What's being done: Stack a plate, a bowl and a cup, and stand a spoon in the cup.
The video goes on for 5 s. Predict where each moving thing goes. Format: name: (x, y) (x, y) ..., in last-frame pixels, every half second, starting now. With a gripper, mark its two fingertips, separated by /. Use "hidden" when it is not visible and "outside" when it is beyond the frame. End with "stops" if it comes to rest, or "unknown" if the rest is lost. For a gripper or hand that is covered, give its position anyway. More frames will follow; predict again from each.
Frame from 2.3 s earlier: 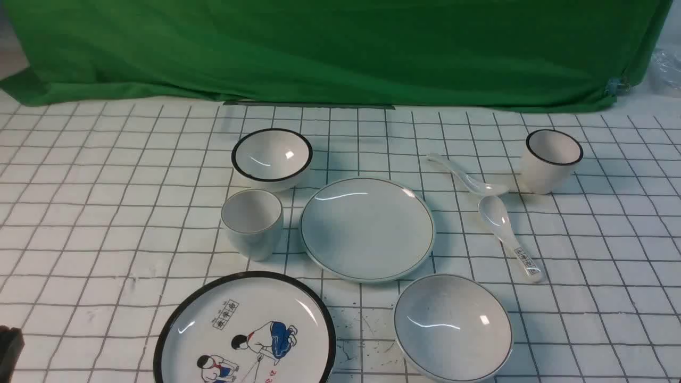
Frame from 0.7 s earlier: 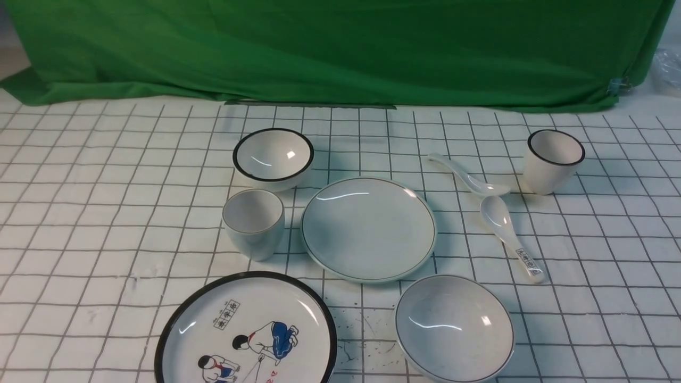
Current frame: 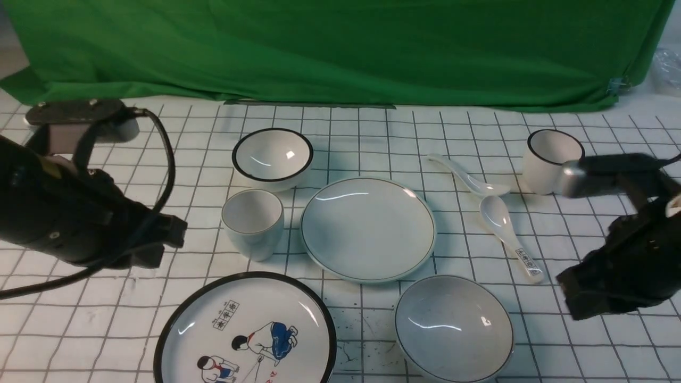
pale thin-rimmed bowl: (453, 330) (453, 328) (425, 277) (378, 206) (365, 217) (366, 224) stops
pale thin-rimmed cup: (252, 223) (252, 223) (252, 223) (252, 223) (252, 223) (252, 223) (252, 223) (247, 235) (322, 161) (345, 186) (364, 207)
robot's left gripper: (152, 252)/(154, 252) (147, 252)/(149, 252) (143, 245)/(145, 245) (143, 242)/(145, 242) (143, 242)/(145, 243) (172, 223)/(174, 223) (214, 193)/(233, 196) (223, 235)/(229, 236) (299, 159)/(302, 159) (345, 196)/(348, 196) (345, 203)/(349, 204)
robot's right gripper: (576, 303)/(582, 301) (481, 330)/(512, 321) (472, 244)/(477, 243) (408, 186)/(413, 186) (400, 201)/(405, 200) (393, 207)/(420, 204) (532, 93)/(536, 92) (600, 133)/(615, 128) (593, 129)/(611, 123) (592, 127)/(611, 120) (589, 124)/(610, 116)

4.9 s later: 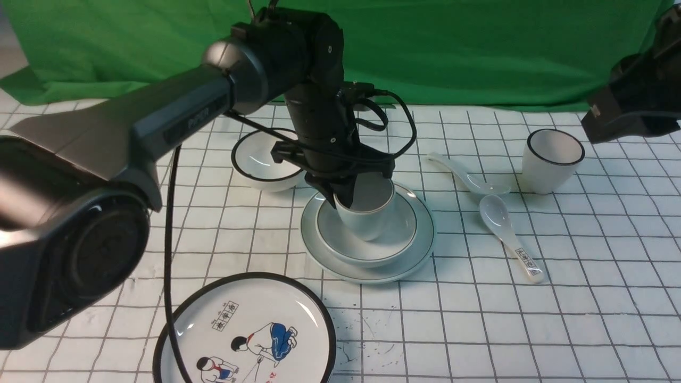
plain white spoon: (469, 178) (469, 178) (469, 178) (470, 162) (472, 86) (456, 33) (388, 84) (360, 143) (359, 169) (357, 180) (355, 181)
robot's left gripper: (345, 203)/(348, 204) (333, 193)/(364, 198) (334, 85)/(336, 86) (248, 188)/(248, 188) (244, 191)/(244, 191) (219, 156)/(219, 156) (178, 147)/(178, 147) (172, 178)/(172, 178) (172, 178)/(172, 178) (169, 177)/(169, 177) (160, 179)/(160, 179)
robot's right gripper: (590, 126)/(611, 119) (585, 108)/(608, 101) (489, 114)/(516, 104) (427, 167)/(454, 156) (433, 157)/(444, 153) outside (362, 27)/(377, 23) (340, 110)/(353, 105) (337, 133)/(350, 127) (333, 130)/(353, 121) (436, 129)/(438, 128)

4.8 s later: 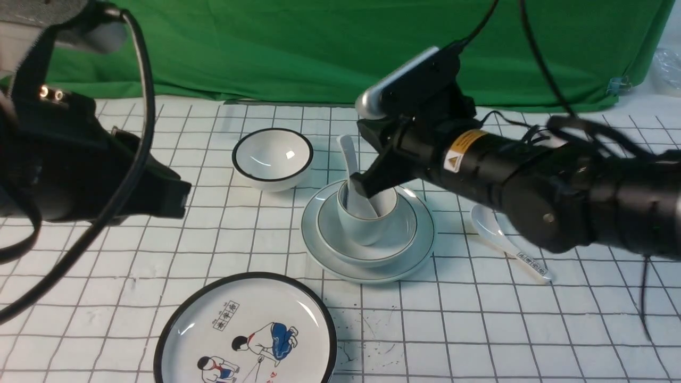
robot's left gripper: (166, 181)/(166, 181) (150, 177)/(150, 177) (62, 269)/(63, 269) (21, 291)/(21, 291) outside (9, 330)/(9, 330) (13, 337)/(13, 337) stops
robot's right gripper: (365, 126)/(370, 122) (619, 126)/(622, 125) outside outside outside outside outside outside outside outside outside

